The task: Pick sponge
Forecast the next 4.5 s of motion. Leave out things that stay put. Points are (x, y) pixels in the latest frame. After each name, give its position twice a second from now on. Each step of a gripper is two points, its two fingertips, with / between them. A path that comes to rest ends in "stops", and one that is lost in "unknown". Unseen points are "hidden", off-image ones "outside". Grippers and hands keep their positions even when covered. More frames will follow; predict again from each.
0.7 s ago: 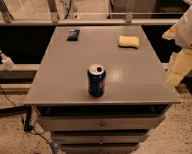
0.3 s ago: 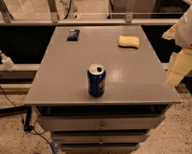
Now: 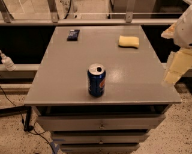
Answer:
yellow sponge: (129, 42) (129, 42) (129, 42) (129, 42) (129, 42) (129, 42) (129, 42) (128, 40) (128, 35) (128, 31)
robot gripper: (166, 86)/(164, 79) (154, 76)/(153, 70) (143, 67)/(142, 62) (135, 59)/(134, 55) (134, 52)/(134, 47) (133, 48)/(133, 43) (130, 47)/(131, 42) (132, 45)/(133, 41) (133, 41)/(133, 36) (133, 36)/(133, 32)

